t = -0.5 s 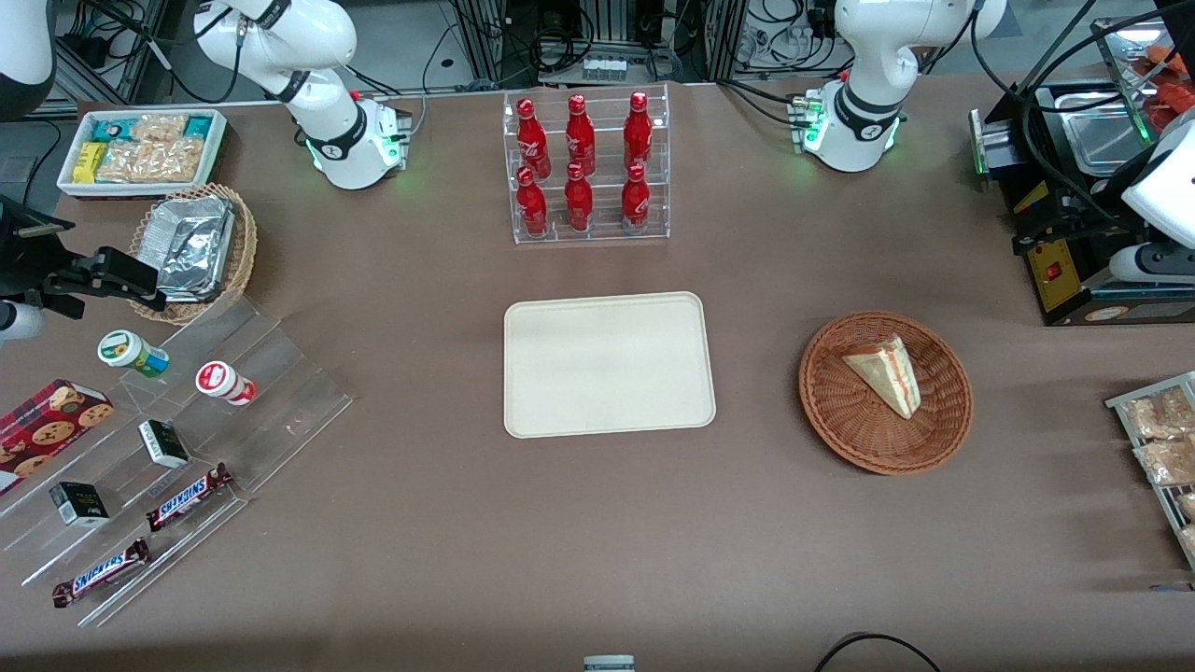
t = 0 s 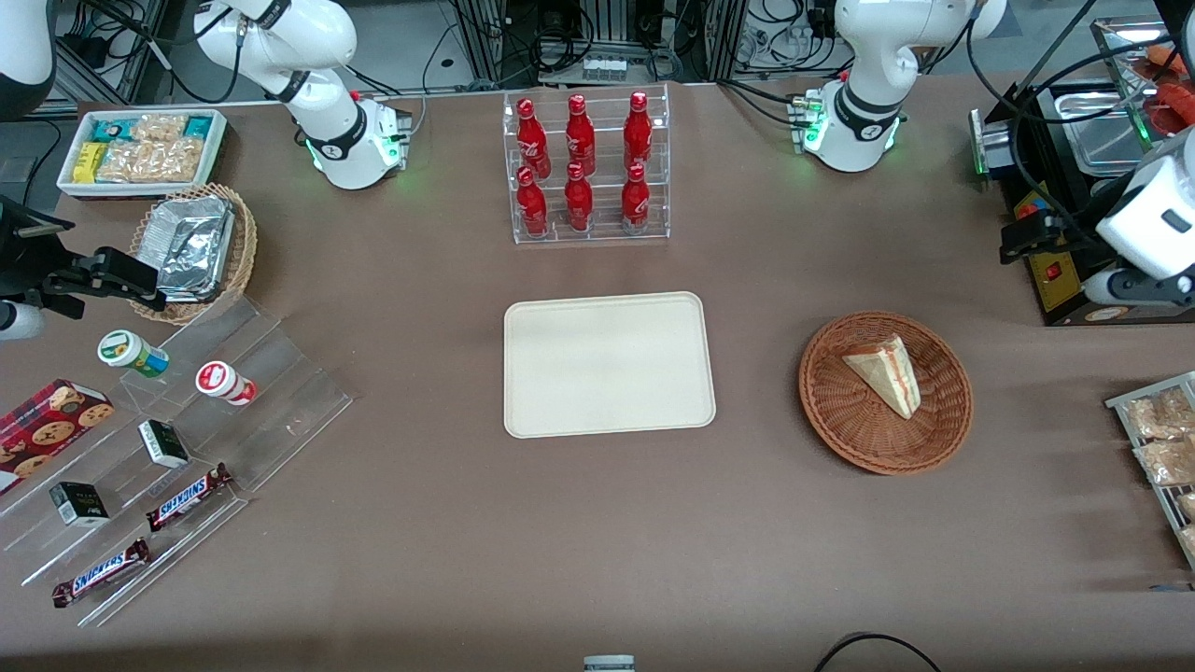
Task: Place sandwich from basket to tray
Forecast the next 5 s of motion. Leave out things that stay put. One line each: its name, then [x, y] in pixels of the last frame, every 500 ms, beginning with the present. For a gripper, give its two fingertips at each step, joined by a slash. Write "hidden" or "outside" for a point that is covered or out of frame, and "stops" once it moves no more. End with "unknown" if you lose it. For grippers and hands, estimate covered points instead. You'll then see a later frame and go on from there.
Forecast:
triangular sandwich: [887, 373] [887, 373] [887, 373] [887, 373] [887, 373] [887, 373] [873, 367] [798, 356] [687, 348] [646, 350] [606, 353]
gripper: [1007, 257]/[1085, 258] [952, 329]/[1010, 305] [901, 357]/[942, 323] [890, 359]/[928, 326] [877, 369]/[913, 338] [880, 375]/[897, 356] [883, 359]/[892, 351] [797, 336]/[807, 331] [673, 309]/[683, 307] [612, 317]/[622, 316] [600, 329]/[609, 328]

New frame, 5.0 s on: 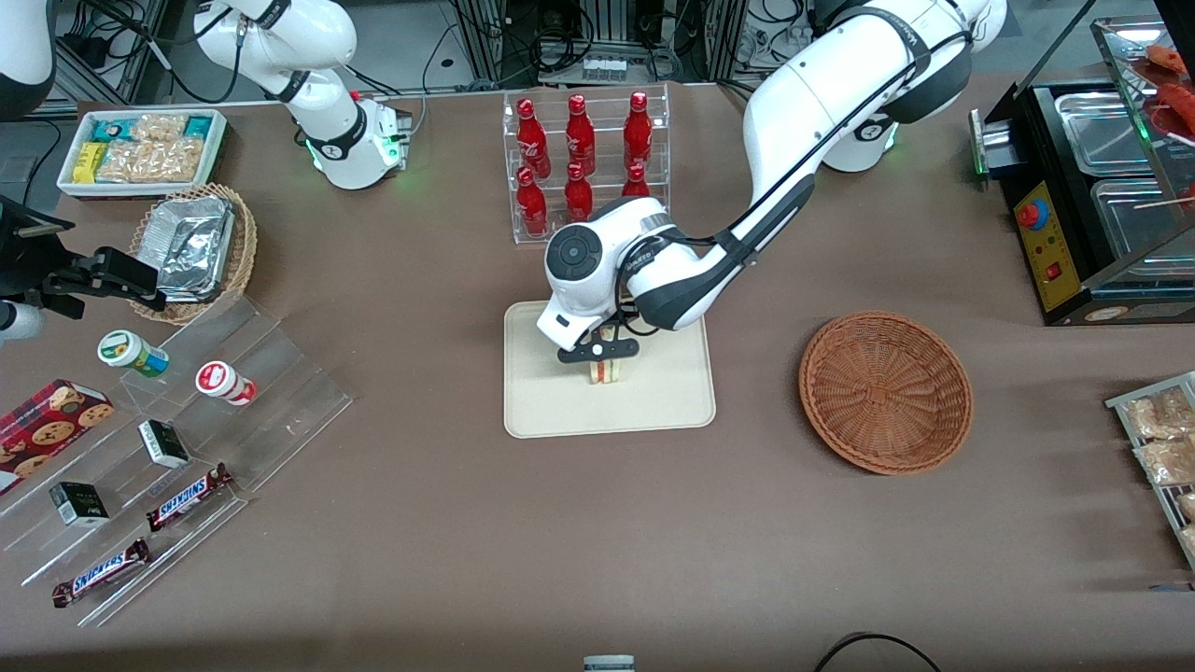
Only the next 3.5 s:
gripper: [600, 330]/[609, 328] [605, 342]/[613, 341] [597, 350]/[636, 342] [655, 324]/[715, 301] [808, 288]/[880, 264] [953, 278]/[1035, 262] [1056, 245]/[1144, 239] [1058, 227]/[1146, 225]

